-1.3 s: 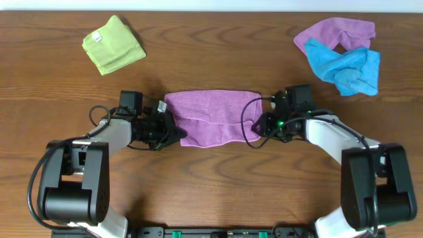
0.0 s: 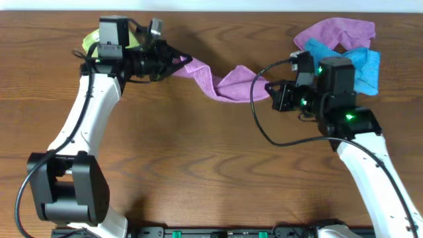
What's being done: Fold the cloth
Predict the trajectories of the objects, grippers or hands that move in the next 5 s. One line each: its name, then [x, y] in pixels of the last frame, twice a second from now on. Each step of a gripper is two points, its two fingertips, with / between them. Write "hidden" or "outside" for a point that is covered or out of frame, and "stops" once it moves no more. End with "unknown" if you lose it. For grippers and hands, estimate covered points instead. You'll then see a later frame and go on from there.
purple cloth with tag: [223, 83] [223, 73] [222, 62] [221, 52] [223, 35] [225, 58] [215, 79] [212, 94] [211, 110] [211, 122] [212, 114]
robot's left gripper: [190, 57]/[191, 57] [185, 55]/[185, 54] [175, 34]/[176, 33] [176, 22]/[176, 22] [178, 19]/[178, 19] [182, 59]/[182, 59] [175, 90]/[176, 89] [173, 108]/[174, 108] [174, 138]/[175, 138] [175, 155]/[176, 155] [176, 126]/[176, 125]
robot's right gripper: [267, 84]/[267, 84] [275, 78]/[275, 78] [282, 55]/[282, 55] [278, 42]/[278, 42] [276, 18]/[276, 18] [274, 49]/[274, 49] [265, 83]/[265, 83] [258, 106]/[258, 106] [260, 130]/[260, 130] [261, 149]/[261, 149] [261, 114]/[261, 114]

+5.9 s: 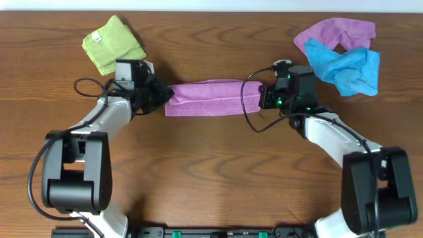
robot's left gripper: [172, 92]/[172, 92] [167, 89]/[168, 88] [167, 89]/[167, 89] [159, 90]/[167, 85] [156, 92]/[163, 88] [165, 80]/[166, 80] [176, 90]/[176, 90] [175, 96]/[176, 96] stops
robot's right gripper: [260, 87]/[260, 87] [258, 87]/[258, 87] [258, 82]/[258, 82] [255, 83]/[266, 82] [258, 84]/[272, 84] [256, 90]/[281, 100] [245, 91]/[266, 105] [242, 91]/[259, 107] [232, 91]/[248, 105] [231, 83]/[244, 92] [234, 82]/[246, 87]

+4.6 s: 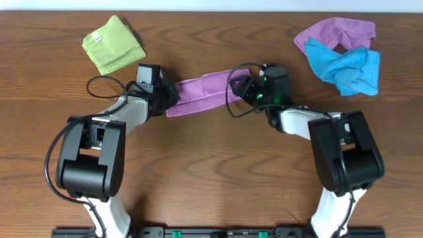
purple cloth with tag: [207, 93] [207, 91] [208, 92] [208, 95] [199, 98] [194, 102] [190, 105] [187, 106] stops
robot's left gripper: [176, 96]/[176, 96] [175, 98]/[176, 98] [177, 99]/[177, 99] [178, 100]/[179, 100] [179, 100]/[179, 100] [180, 102]/[180, 102] [178, 103]/[179, 102] [162, 98]/[162, 98] [145, 100]/[146, 100] [140, 100]/[141, 100] [140, 99]/[140, 99]
robot's right gripper: [231, 82]/[243, 91] [236, 81]/[246, 86] [243, 84]/[243, 84] [239, 81]/[239, 81] [212, 92]/[212, 92] [201, 97]/[201, 97] [196, 101]/[196, 101] [193, 102]/[193, 102] [180, 98]/[180, 98] [175, 111]/[175, 111] [167, 114]/[172, 111]

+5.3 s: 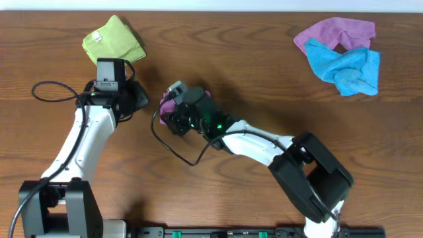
robot's left gripper: [139, 98]/[140, 98] [139, 97]/[139, 97] [132, 96]/[133, 95] [132, 96]/[133, 95] [127, 95]/[132, 92] [118, 93]/[135, 83] [125, 105]/[145, 91] [137, 125]/[156, 107] [153, 132]/[168, 112] [164, 129]/[177, 109] [176, 116]/[183, 105]
robot's right gripper: [160, 117]/[173, 107] [156, 108]/[176, 95] [156, 112]/[178, 98] [153, 116]/[175, 102] [153, 125]/[176, 111] [175, 122]/[202, 106] [242, 118]/[275, 106] [273, 157]/[305, 153] [275, 158]/[306, 156] stops

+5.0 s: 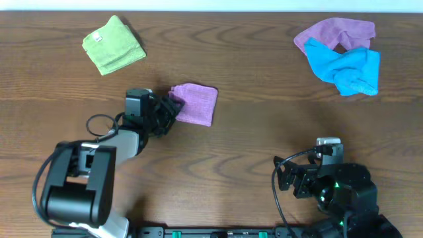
purple cloth with tag: [193, 104] [198, 103] [190, 72] [168, 43] [145, 14] [132, 9] [125, 18] [121, 24] [121, 31] [117, 36] [113, 37]
robot's left gripper: [176, 116]/[183, 105] [182, 111]/[182, 111] [180, 62]/[180, 61] [138, 17]/[138, 16] [131, 2]/[131, 2] outside [119, 8]/[120, 7] [109, 27]/[110, 27] [107, 43]/[108, 43] [102, 49]/[103, 49] [90, 55]/[100, 47]

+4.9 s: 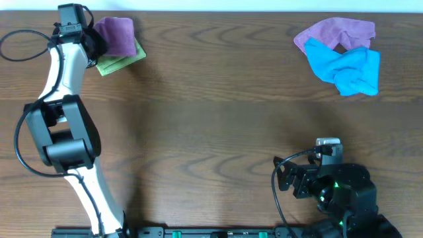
robot's left gripper: [92, 53]/[100, 47] [83, 59]/[104, 43] [69, 52]/[96, 36] [70, 60]/[102, 47] [92, 88]/[124, 73] [106, 89]/[138, 77] [111, 112]/[143, 106] [114, 143]/[146, 143] [113, 156]/[145, 156] [110, 160]/[142, 158] [104, 160]/[137, 156]

